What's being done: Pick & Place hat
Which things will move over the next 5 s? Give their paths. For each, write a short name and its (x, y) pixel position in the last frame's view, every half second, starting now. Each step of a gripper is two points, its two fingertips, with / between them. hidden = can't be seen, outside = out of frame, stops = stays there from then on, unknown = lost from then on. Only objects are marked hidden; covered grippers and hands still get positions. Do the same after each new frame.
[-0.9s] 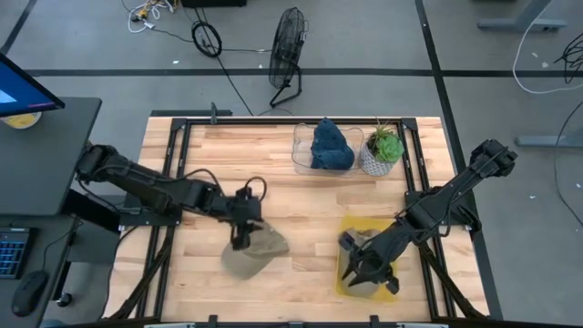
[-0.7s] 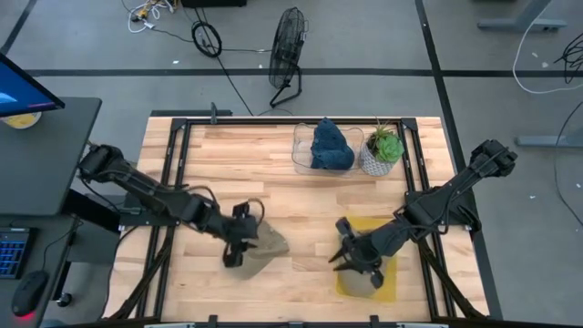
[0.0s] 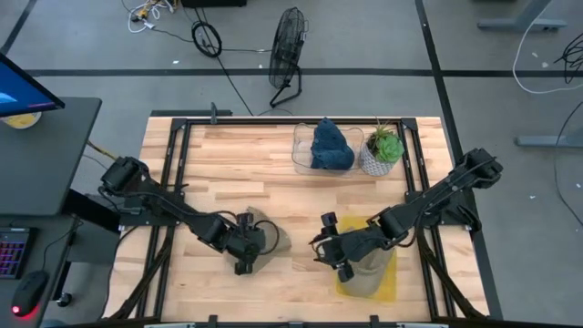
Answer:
khaki baseball cap: (256, 242) (263, 242) (268, 245) (269, 246) (272, 246) (278, 245) (287, 242) (304, 233) (335, 225) (362, 240) (369, 260)
robot's left gripper: (257, 240)/(257, 252) (280, 245)/(280, 245) (271, 240)/(271, 250) (274, 242)/(274, 253) (268, 246)/(269, 256) (287, 249)/(287, 249) (288, 250)/(288, 251) (286, 234)/(288, 246) (285, 229)/(288, 242) stops
robot's right gripper: (315, 260)/(310, 244) (295, 249)/(294, 234) (289, 244)/(289, 231) (288, 249)/(287, 236) (289, 251)/(287, 238) (288, 253)/(286, 240) (292, 250)/(291, 245) (303, 244)/(303, 244) (343, 229)/(343, 229) (374, 251)/(374, 251) (377, 272)/(377, 272)

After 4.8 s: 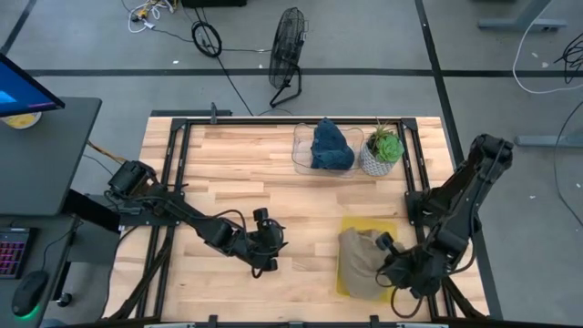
robot's left gripper: (285, 228)/(287, 241) (286, 220)/(290, 233) (286, 217)/(291, 230) (287, 218)/(291, 230) (278, 204)/(280, 211) (236, 177)/(238, 182) (226, 186)/(226, 192) (227, 178)/(227, 184) (231, 180)/(231, 185) stops
robot's right gripper: (378, 271)/(378, 271) (377, 271)/(376, 270) (380, 281)/(376, 274) (356, 265)/(355, 264) (359, 257)/(359, 256) (364, 236)/(364, 236) (379, 208)/(379, 207) (380, 187)/(380, 186) (370, 194)/(370, 193) stops

